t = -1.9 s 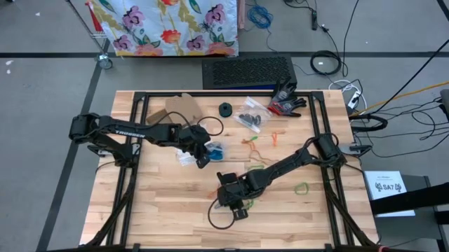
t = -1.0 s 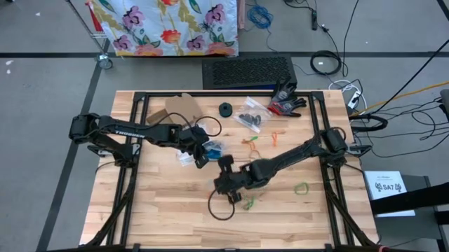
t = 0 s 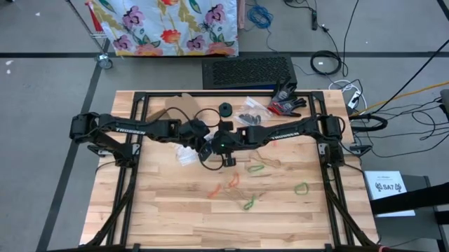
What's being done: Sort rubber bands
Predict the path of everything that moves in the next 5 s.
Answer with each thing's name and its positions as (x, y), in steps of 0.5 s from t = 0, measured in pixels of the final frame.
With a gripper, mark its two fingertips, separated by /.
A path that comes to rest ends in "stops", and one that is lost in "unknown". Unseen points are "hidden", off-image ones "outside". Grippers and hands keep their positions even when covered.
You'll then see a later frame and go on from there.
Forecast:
clear zip bag with blue rubber bands: (208, 144) (208, 141) (208, 137) (213, 138) (220, 145) (222, 145) (223, 145) (223, 144) (223, 144) (221, 139) (220, 134)
robot's left gripper: (210, 145)/(210, 145) (209, 135)/(209, 135) (207, 130)/(207, 130) (209, 138)/(209, 138) (212, 135)/(212, 135) (215, 141)/(215, 141) (215, 141)/(215, 141) (216, 141)/(216, 141) (221, 136)/(222, 139) (217, 130)/(218, 135) (204, 129)/(206, 133)
robot's right gripper: (218, 145)/(218, 145) (218, 139)/(217, 134) (215, 134)/(215, 128) (230, 134)/(231, 128) (234, 141)/(234, 137) (229, 140)/(230, 136) (231, 135)/(232, 130) (229, 139)/(230, 136) stops

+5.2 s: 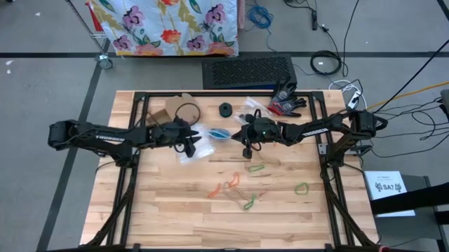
clear zip bag with blue rubber bands: (220, 134) (218, 140) (218, 143) (218, 143) (218, 143) (218, 143) (218, 144) (217, 145) stops
robot's left gripper: (199, 133)/(201, 137) (200, 132)/(202, 137) (201, 134)/(203, 139) (205, 137)/(206, 140) (206, 141)/(206, 141) stops
robot's right gripper: (231, 137)/(231, 137) (229, 140)/(229, 140) (230, 143)/(230, 143) (231, 142)/(231, 142) (231, 137)/(231, 137) (226, 136)/(226, 129) (211, 142)/(210, 134) (210, 142)/(210, 141) stops

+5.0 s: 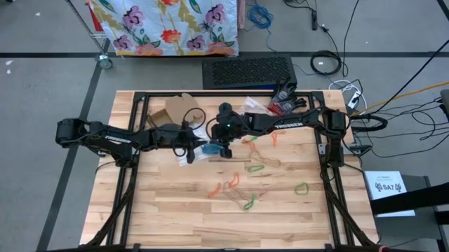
robot's right gripper: (210, 143)/(210, 141) (203, 144)/(202, 139) (202, 142)/(201, 138) (201, 138)/(200, 135) (202, 139)/(202, 136) (202, 138)/(202, 137) (204, 139)/(204, 138) (203, 139)/(203, 138) (207, 139)/(207, 138) (220, 144)/(220, 144) (227, 145)/(227, 144)

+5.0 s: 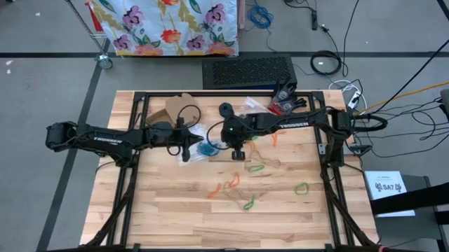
clear zip bag with blue rubber bands: (210, 148) (211, 147) (214, 146) (225, 136) (233, 125) (239, 123) (244, 120) stops
robot's left gripper: (203, 138)/(203, 138) (203, 138)/(203, 138) (204, 139)/(204, 139) (203, 135)/(204, 139) (203, 136)/(204, 140) (202, 135)/(203, 140) (201, 133)/(203, 137) (201, 133)/(203, 137) (199, 133)/(201, 137) (192, 133)/(195, 137) (188, 135)/(190, 139)
robot's right gripper: (227, 145)/(227, 144) (221, 143)/(221, 141) (216, 140)/(216, 136) (228, 128)/(228, 128) (238, 119)/(238, 119) (253, 110)/(253, 110) (250, 115)/(253, 110) (255, 108)/(260, 102) (264, 108)/(268, 103) (234, 131)/(236, 126) (231, 143)/(233, 138)

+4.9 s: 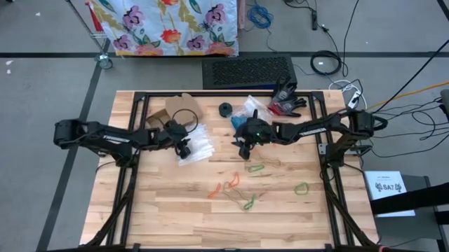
empty clear zip bag: (192, 145) (196, 144) (201, 144) (204, 143) (204, 141) (204, 141) (204, 141) (205, 142) (207, 142) (213, 141) (222, 143)
robot's left gripper: (188, 136)/(190, 139) (189, 138)/(190, 139) (198, 138)/(198, 138) (203, 138)/(203, 138) (205, 134)/(205, 134) (203, 133)/(203, 133) (204, 132)/(204, 132) (204, 131)/(204, 131) (204, 131)/(205, 132) (207, 133)/(208, 135) (211, 134)/(212, 136)
robot's right gripper: (231, 142)/(233, 137) (231, 147)/(232, 141) (227, 144)/(228, 138) (225, 137)/(226, 132) (215, 135)/(216, 131) (215, 127)/(216, 124) (218, 131)/(218, 126) (214, 136)/(213, 133) (215, 138)/(215, 138) (224, 137)/(224, 137) (234, 143)/(234, 143)

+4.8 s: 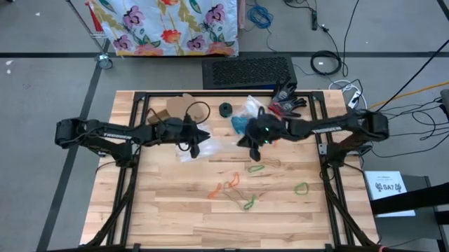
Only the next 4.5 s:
empty clear zip bag: (226, 143) (215, 143) (210, 143) (210, 144) (209, 145) (209, 145) (209, 145) (209, 145) (212, 146) (213, 145)
robot's left gripper: (209, 134)/(210, 137) (215, 141)/(215, 144) stops
robot's right gripper: (237, 144)/(237, 144) (225, 142)/(225, 142) (220, 143)/(220, 143) (220, 146)/(220, 146) (219, 145)/(219, 145) (219, 145)/(219, 145) (219, 144)/(219, 144) (219, 145)/(219, 145) (223, 145)/(223, 145) (224, 144)/(224, 144)

